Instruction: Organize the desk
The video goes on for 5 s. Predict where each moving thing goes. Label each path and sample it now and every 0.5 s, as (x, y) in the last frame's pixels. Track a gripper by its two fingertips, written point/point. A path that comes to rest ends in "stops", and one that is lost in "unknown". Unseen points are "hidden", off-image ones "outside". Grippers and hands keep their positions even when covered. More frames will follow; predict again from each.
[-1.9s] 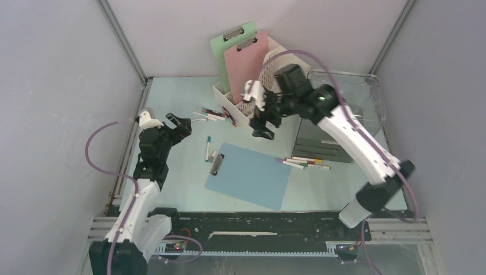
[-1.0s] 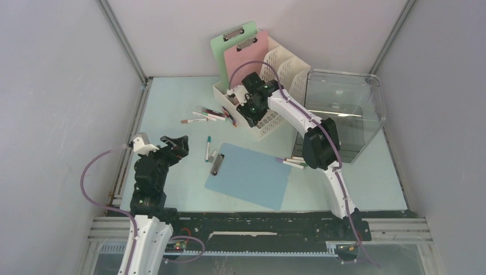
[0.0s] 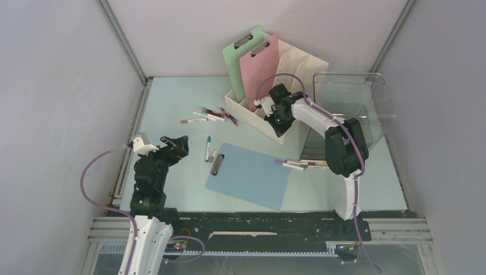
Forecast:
green clipboard: (247, 64) (253, 63) (259, 63) (264, 62) stops
pink clipboard: (260, 72) (266, 72) (272, 72) (277, 71) stops
white file organizer: (277, 90) (283, 90) (289, 89) (294, 89) stops
yellow-capped marker: (314, 161) (320, 163) (326, 165) (331, 167) stops
robot's left gripper: (170, 146)/(185, 137) (172, 145)/(187, 136) (181, 145)/(196, 137) (196, 141)/(211, 135) (202, 145)/(220, 142) (198, 166)/(217, 162) (205, 170)/(218, 168) (218, 164)/(223, 164) (221, 164)/(223, 164) (221, 159)/(224, 159) (219, 162)/(221, 163)
robot's right gripper: (280, 134)/(280, 134) (294, 135)/(294, 135) (288, 138)/(298, 128) (278, 138)/(288, 123) (275, 161)/(279, 143) (271, 178)/(271, 160) (274, 189)/(274, 176) (275, 184)/(275, 172) (276, 181)/(277, 168) stops

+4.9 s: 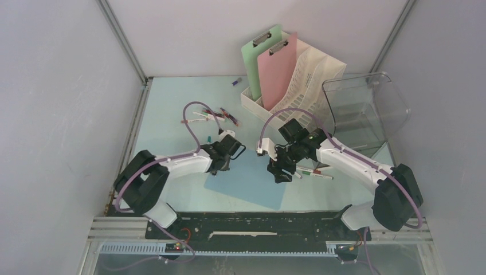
blue clipboard: (248, 176) (248, 176) (241, 168) (236, 162) (234, 166) (234, 166) (234, 166) (234, 166) (237, 167) (243, 167) (246, 165)
robot's left gripper: (218, 163)/(221, 164) (222, 161)/(222, 161) (221, 149)/(221, 149) (212, 137)/(212, 137) (208, 130)/(208, 130) (192, 148)/(206, 147) (189, 171)/(204, 162) (195, 171)/(206, 161) (200, 174)/(206, 168) (205, 171)/(209, 167) (211, 167)/(212, 165)
robot's right gripper: (276, 181)/(277, 168) (276, 181)/(277, 168) (277, 177)/(279, 165) (266, 155)/(270, 138) (241, 133)/(245, 121) (241, 142)/(245, 134) (237, 153)/(239, 150) (240, 159)/(241, 159) stops

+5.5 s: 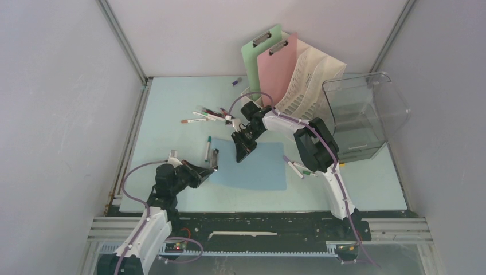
blue clipboard: (248, 164) (246, 158) (240, 150) (238, 148) (239, 150) (237, 153) (236, 152) (241, 149) (249, 151) (254, 156) (254, 158)
robot's left gripper: (213, 170)/(213, 170) (213, 161)/(213, 161) (209, 140)/(209, 140) (213, 139)/(213, 139) (214, 138)/(214, 138) (213, 138)/(213, 138) (209, 134)/(210, 135) (186, 130)/(205, 139) (204, 140)/(218, 150) (227, 148)/(232, 158) (238, 157)/(238, 157)
robot's right gripper: (238, 161)/(239, 160) (237, 150)/(242, 143) (248, 130)/(247, 111) (254, 118)/(253, 100) (246, 128)/(243, 113) (244, 134)/(240, 123) (244, 131)/(244, 131) (253, 128)/(253, 128) (262, 130)/(262, 130) (270, 138)/(270, 138) (273, 137)/(273, 137)

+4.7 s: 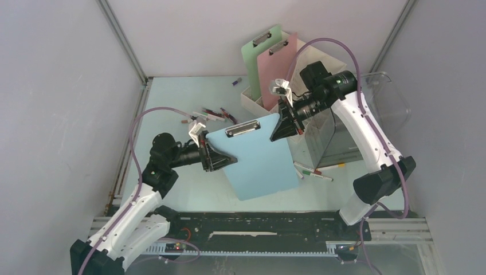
blue clipboard: (255, 157) (254, 158) (243, 146) (241, 108) (264, 73) (284, 62) (288, 69) (291, 76) (293, 81) stops
robot's left gripper: (236, 155)/(237, 159) (237, 156)/(237, 156) (232, 145)/(232, 145) (230, 97)/(230, 97) (255, 63)/(255, 63) (281, 53)/(281, 53) (292, 56)/(292, 56) (293, 62)/(296, 63) (277, 63)/(293, 71) (239, 48)/(257, 57) (199, 84)/(218, 88)
robot's right gripper: (271, 138)/(271, 138) (274, 140)/(272, 135) (291, 134)/(291, 116) (302, 135)/(306, 114) (306, 129)/(312, 110) (308, 127)/(315, 108) (308, 127)/(315, 108) (307, 127)/(314, 108) (307, 127)/(313, 110) (304, 131)/(310, 112) (269, 126)/(274, 103)

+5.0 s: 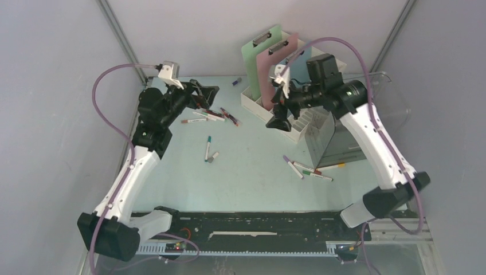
robot's left gripper: (199, 84)/(217, 87) (210, 68)/(224, 64) (222, 78)/(233, 74) (227, 82)/(234, 75) (228, 77)/(231, 71) (228, 77)/(228, 74) (229, 81)/(230, 79) (232, 82)/(232, 80) (235, 83)/(236, 82) (237, 85)/(238, 83) (240, 86)/(240, 84)
robot's right gripper: (268, 124)/(272, 102) (273, 133)/(277, 113) (284, 136)/(288, 117) (283, 137)/(286, 118) (283, 139)/(285, 120) stops

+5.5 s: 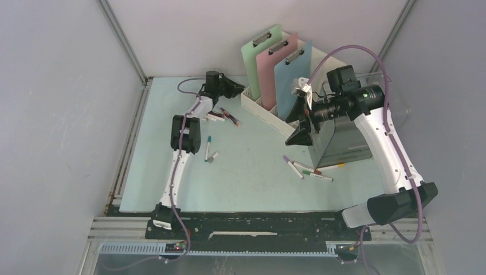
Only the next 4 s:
small blue glue stick: (241, 89) (241, 92) (239, 96) (238, 100) (238, 104) (238, 111) (237, 115) stops
robot's left gripper: (243, 90)/(245, 88) (245, 94)/(247, 92) (244, 99)/(246, 97) (241, 101)/(244, 98) (240, 103)/(243, 102) (237, 115)/(240, 114) (235, 122)/(240, 120) (225, 117)/(232, 116) (199, 126)/(218, 124)
robot's right gripper: (286, 142)/(286, 122) (287, 141)/(286, 121) (286, 141)/(286, 120) (286, 141)/(286, 120) (286, 141)/(286, 120) (286, 141)/(286, 120) (286, 141)/(286, 120) (289, 145)/(290, 123) (316, 145)/(325, 120)

